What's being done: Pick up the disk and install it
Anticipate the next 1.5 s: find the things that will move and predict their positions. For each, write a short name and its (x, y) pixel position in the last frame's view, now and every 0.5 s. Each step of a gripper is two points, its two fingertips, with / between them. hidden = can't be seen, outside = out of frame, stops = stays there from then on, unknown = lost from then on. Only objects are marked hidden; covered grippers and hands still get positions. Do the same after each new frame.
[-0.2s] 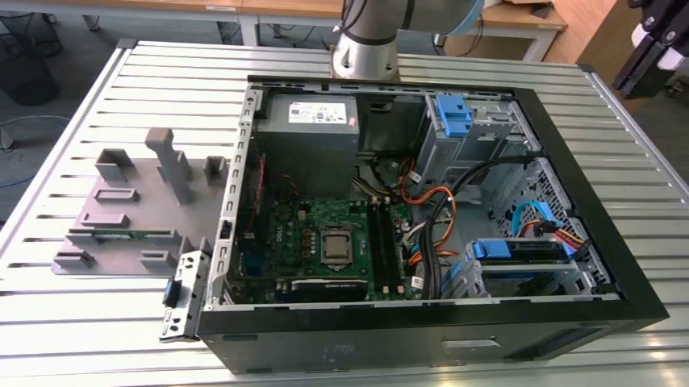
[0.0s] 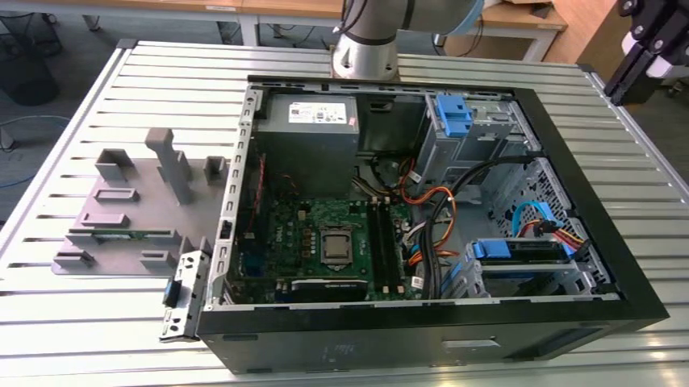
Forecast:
gripper: (621, 93)/(626, 98) (607, 103)/(612, 109) (593, 113)/(598, 119) (580, 122)/(585, 128)

